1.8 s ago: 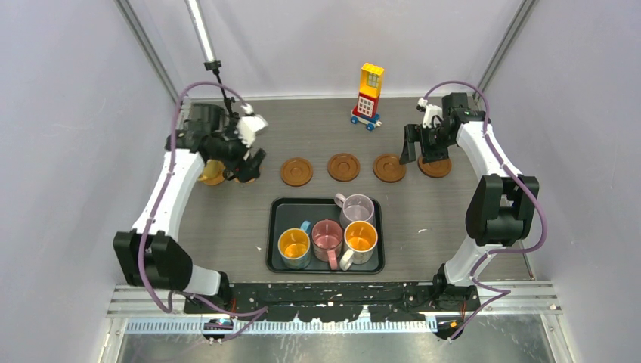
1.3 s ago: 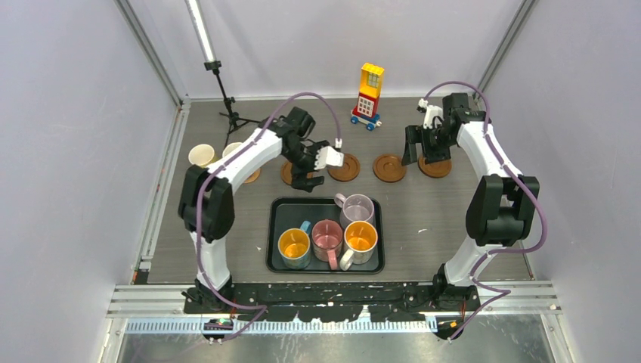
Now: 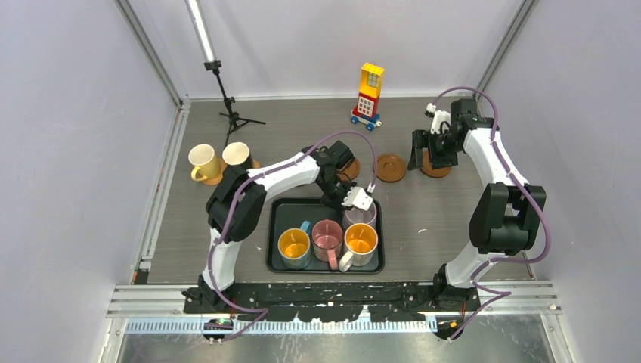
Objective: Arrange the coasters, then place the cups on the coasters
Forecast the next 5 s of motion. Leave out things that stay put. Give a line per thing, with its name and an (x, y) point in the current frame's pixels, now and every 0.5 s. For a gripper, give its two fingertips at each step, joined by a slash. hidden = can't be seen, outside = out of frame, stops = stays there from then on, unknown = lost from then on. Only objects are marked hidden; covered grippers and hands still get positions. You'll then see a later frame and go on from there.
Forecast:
lilac mug: (360, 214) (358, 199) (320, 156) (303, 161) (297, 160) (297, 163) (297, 165) (296, 165) (295, 164) hidden (295, 164)
robot's left gripper: (344, 208)/(342, 212) (340, 195)/(340, 199) (304, 162)/(306, 166) (282, 173)/(286, 176) (283, 168)/(287, 170) (283, 173)/(286, 175) (283, 174)/(289, 178) (274, 176)/(290, 189) (291, 184)/(299, 206) (307, 205)/(314, 227) (285, 204)/(294, 221)

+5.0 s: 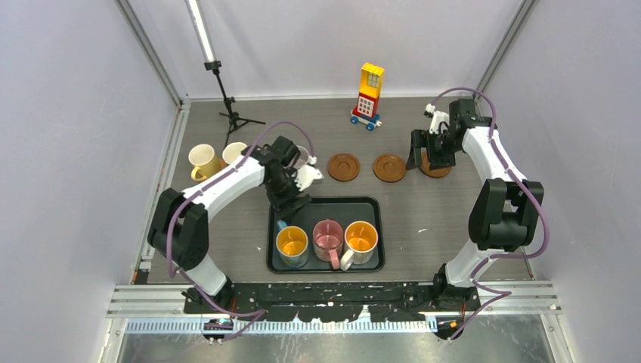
blue mug with orange interior: (291, 246) (291, 246) (292, 248) (294, 248) (295, 240) (305, 209) (329, 165) (340, 152) (342, 156) stops
robot's left gripper: (282, 203)/(291, 221) (255, 214)/(257, 237) (279, 224)/(273, 248) (282, 237)/(279, 246) (275, 238)/(273, 243) (289, 199)/(290, 205) (319, 152)/(324, 156) (327, 157)/(332, 160) (331, 162)/(335, 165) (333, 163)/(338, 165) (325, 157)/(346, 170)

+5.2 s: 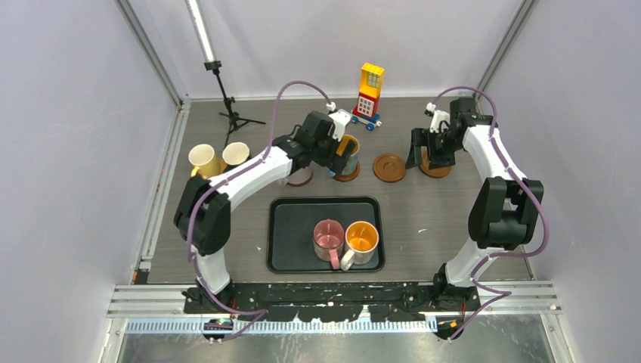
white mug with orange interior: (360, 243) (360, 243) (360, 243) (357, 239) (352, 229) (351, 223) (351, 223) (351, 223) (351, 223) (351, 222) (359, 211)
pink mug: (327, 242) (327, 242) (327, 242) (326, 240) (323, 233) (319, 223) (317, 217) stops
robot's left gripper: (321, 149)/(345, 164) (294, 156)/(311, 180) (296, 215)/(302, 245) (308, 225)/(317, 254) (307, 216)/(321, 242) (303, 212)/(318, 237) (291, 203)/(310, 226) (295, 217)/(313, 241) (290, 220)/(314, 237) (299, 216)/(323, 234) (293, 212)/(318, 230)
robot's right gripper: (407, 167)/(428, 168) (399, 170)/(418, 169) (390, 233)/(403, 214) (377, 251)/(386, 229) (369, 235)/(383, 216) (373, 208)/(392, 194) (368, 222)/(388, 211) (365, 226)/(386, 216) (349, 239)/(371, 232) (344, 231)/(368, 228) (361, 220)/(384, 214)

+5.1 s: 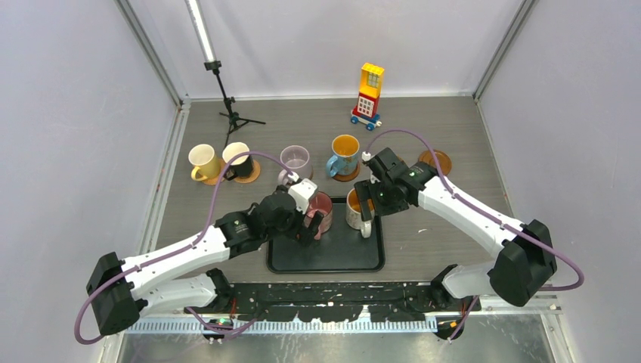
white mug with orange interior: (361, 209) (359, 206) (359, 203) (365, 202) (379, 186) (394, 154) (397, 142) (396, 147) (393, 152) stops
robot's left gripper: (293, 211)/(317, 229) (288, 206)/(313, 223) (283, 200)/(309, 216) (282, 199)/(307, 215) (277, 188)/(303, 206) (264, 167)/(293, 180) (259, 162)/(289, 174) stops
robot's right gripper: (363, 219)/(386, 212) (360, 226)/(381, 220) (359, 222)/(371, 218) (369, 221)/(375, 219) (380, 204)/(387, 202) (397, 164)/(404, 164) (395, 156)/(402, 157) (391, 160)/(397, 161) (387, 164)/(393, 165) (386, 166)/(392, 168) (384, 170)/(390, 171)

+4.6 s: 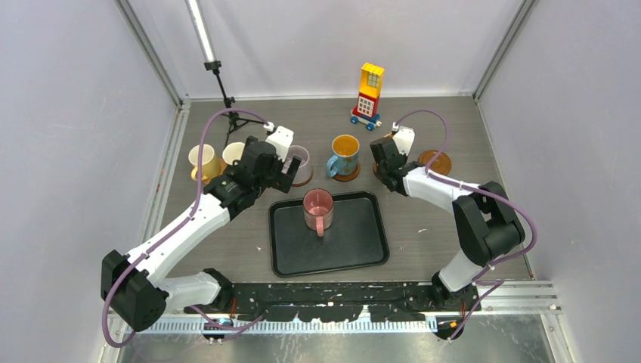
robot's left gripper: (258, 160)/(288, 173) (259, 160)/(288, 174) (260, 161)/(289, 174) (260, 161)/(289, 175) (261, 162)/(289, 175) (257, 163)/(287, 174) (251, 167)/(281, 175) (247, 175)/(277, 181) stops
robot's right gripper: (386, 167)/(392, 168) (384, 171)/(391, 172) (384, 171)/(391, 172) (385, 170)/(391, 171) (380, 165)/(399, 170) (355, 190)/(377, 186) (319, 221)/(338, 208) (309, 231)/(329, 216) (316, 227)/(338, 214) (324, 225)/(340, 217) (325, 221)/(338, 215)

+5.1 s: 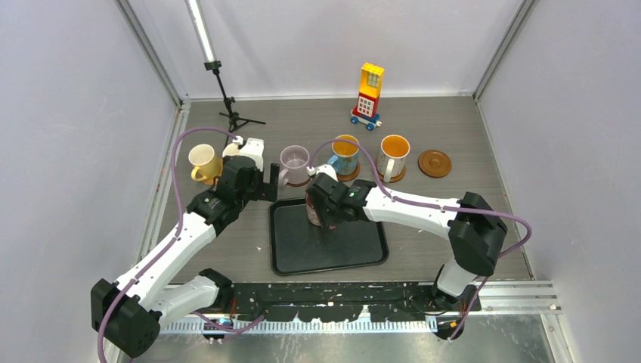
pink mug: (320, 207) (320, 204) (325, 204) (361, 158) (397, 113) (452, 121) (442, 144) (440, 145) (439, 148) (438, 152) (437, 154)
robot's left gripper: (243, 179)/(274, 184) (243, 179)/(274, 183) (244, 180)/(274, 185) (245, 173)/(275, 180) (257, 150)/(287, 159) (262, 149)/(291, 159) (259, 149)/(288, 159) (258, 145)/(287, 156) stops
robot's right gripper: (324, 221)/(336, 215) (327, 219)/(333, 216) (333, 213)/(339, 210) (338, 191)/(344, 188) (395, 129)/(402, 130) (451, 131)/(457, 134) (440, 155)/(447, 157) (440, 152)/(446, 154) (437, 161)/(444, 162) (436, 161)/(442, 163) (431, 162)/(438, 164)

